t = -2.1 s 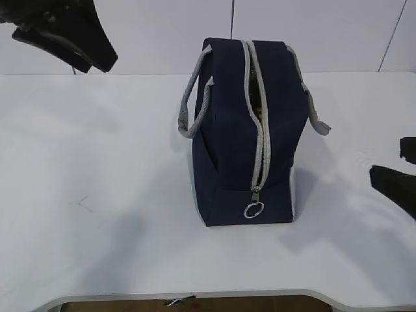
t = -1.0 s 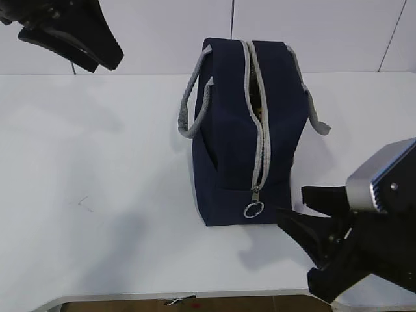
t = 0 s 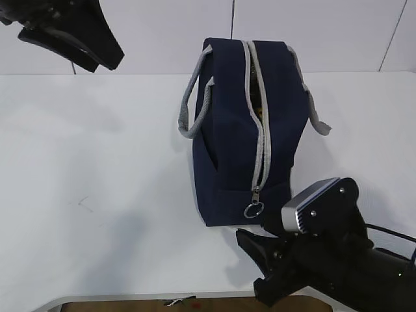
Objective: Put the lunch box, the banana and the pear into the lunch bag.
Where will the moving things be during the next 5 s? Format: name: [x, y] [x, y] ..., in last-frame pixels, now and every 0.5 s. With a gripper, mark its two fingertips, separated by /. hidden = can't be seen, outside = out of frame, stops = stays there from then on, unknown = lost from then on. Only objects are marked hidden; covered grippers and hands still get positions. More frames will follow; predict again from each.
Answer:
robot's left gripper: [100, 64]/[118, 62] [100, 64]/[118, 62] [100, 64]/[118, 62] [103, 63]/[120, 61] [103, 63]/[121, 61] [104, 63]/[121, 60] [109, 62]/[126, 58] [110, 59]/[126, 55] [109, 57]/[125, 53] [92, 28]/[108, 22] [106, 85]/[122, 86]
robot's right gripper: [240, 239]/[261, 222] [246, 228]/[269, 215] [229, 226]/[250, 211] [227, 223]/[249, 208] [228, 228]/[250, 212] [231, 232]/[252, 217] [232, 228]/[254, 213] [236, 225]/[251, 215] [238, 224]/[249, 216] [241, 221]/[248, 217] [246, 220]/[247, 219]

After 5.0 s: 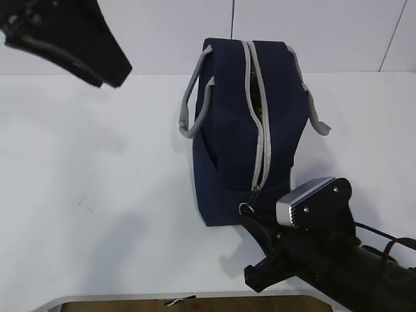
navy and white lunch bag: [248, 132] [247, 132] [247, 131] [245, 130] [240, 128] [236, 123] [235, 120] [234, 119] [234, 117] [234, 126] [226, 137]
robot's left gripper: [106, 75]/[122, 75] [86, 182]/[100, 188] [116, 204]/[131, 214] [145, 199]/[165, 214] [161, 192]/[179, 207] [165, 179]/[182, 197] [169, 165]/[185, 183] [177, 147]/[194, 163] [190, 144]/[191, 145] [176, 160]/[176, 161] [156, 178]/[156, 178]
robot's right gripper: [245, 219]/[246, 218] [256, 228]/[257, 227] [258, 215]/[259, 215] [254, 194]/[255, 193] [235, 146]/[236, 146] [221, 99]/[222, 99] [217, 79]/[218, 78] [221, 64]/[222, 64] [223, 56]/[225, 55] [263, 29]/[264, 28] [287, 39]/[288, 38]

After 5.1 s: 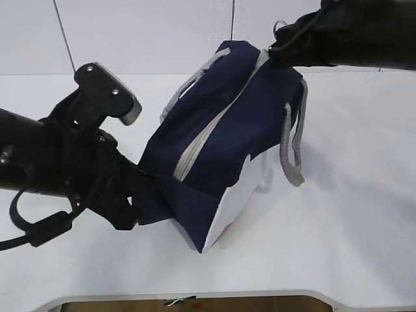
navy and white lunch bag: [223, 140] [224, 142] [228, 144] [228, 146] [223, 148] [210, 154] [186, 158] [168, 160] [163, 162] [158, 161] [153, 164]
robot's left gripper: [152, 182]/[153, 182] [148, 184]/[158, 193] [159, 101]/[188, 118] [199, 78]/[229, 87] [227, 100]/[231, 101] [193, 120]/[194, 120] [129, 100]/[129, 101] [125, 98]/[126, 98] [124, 97]/[125, 98] [122, 57]/[145, 70] [152, 36]/[175, 47]
robot's right gripper: [281, 39]/[283, 39] [280, 37]/[281, 36] [280, 31]/[281, 30] [280, 31]/[281, 31] [280, 32]/[281, 31] [278, 37]/[280, 36] [259, 55]/[260, 55] [254, 93]/[255, 93] [258, 92]/[258, 92] [246, 68]/[247, 68] [241, 71]/[242, 71]

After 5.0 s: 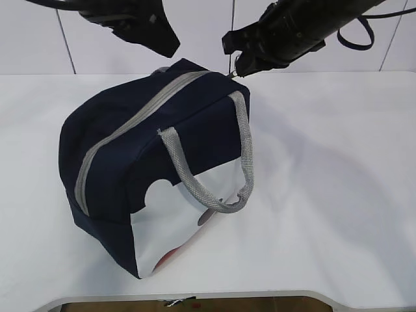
navy and white lunch bag: [153, 164] [152, 164] [150, 164] [148, 162] [148, 158] [150, 158] [152, 157] [154, 157] [157, 154] [158, 153] [152, 153]
robot's left gripper: [152, 36]/[175, 47] [162, 52]/[181, 63] [172, 73]/[176, 76] [165, 62]/[167, 64] [157, 69]/[159, 71] [154, 72]/[155, 73] [162, 72]/[164, 73] [165, 70]/[166, 71] [165, 68]/[166, 69] [163, 68]/[168, 72] [130, 38]/[152, 47]
robot's right gripper: [241, 71]/[242, 71] [239, 71]/[239, 71] [237, 71]/[238, 71] [237, 70]/[238, 70] [225, 92]/[225, 92] [214, 60]/[215, 60] [211, 58]/[212, 57] [206, 44]/[207, 44] [203, 48]/[204, 48] [197, 36]/[214, 35] [213, 15]/[232, 9]

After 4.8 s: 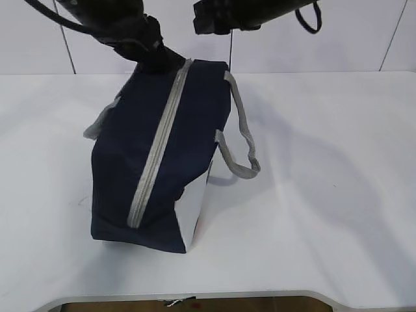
navy and white lunch bag: [159, 153] [146, 152] [142, 152] [142, 152] [139, 142] [136, 132] [136, 124] [139, 121] stops
robot's left gripper: [155, 60]/[169, 68] [113, 43]/[139, 48] [90, 49]/[118, 47] [120, 88]/[139, 86] [129, 65]/[129, 65] [134, 66]/[134, 67] [155, 61]/[155, 62] [156, 55]/[159, 67] [129, 16]/[137, 40] outside/[116, 6] [120, 39]/[128, 64]
robot's right gripper: [199, 28]/[218, 25] [233, 27]/[252, 20] [261, 68]/[280, 60] [284, 62]/[302, 53] [286, 60]/[304, 51] [286, 60]/[305, 51] [288, 61]/[306, 52] [288, 61]/[306, 52] [288, 61]/[307, 52] [290, 70]/[310, 63] [300, 71]/[317, 59]

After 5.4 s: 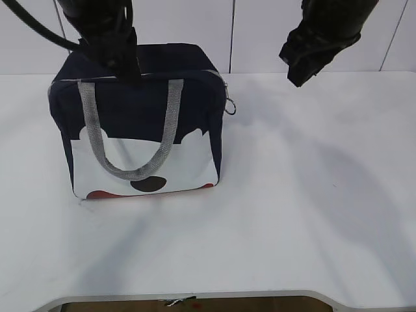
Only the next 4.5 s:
robot's left gripper: [127, 52]/[134, 76] [138, 86]/[143, 106] [140, 94]/[141, 97] stops
robot's right gripper: [294, 81]/[309, 69] [289, 99]/[302, 86] [256, 76]/[271, 66] [273, 85]/[289, 75] [263, 99]/[275, 90] [248, 112]/[258, 104] [243, 124]/[253, 116] [235, 116]/[249, 107] [233, 115]/[246, 106] [233, 110]/[246, 101]

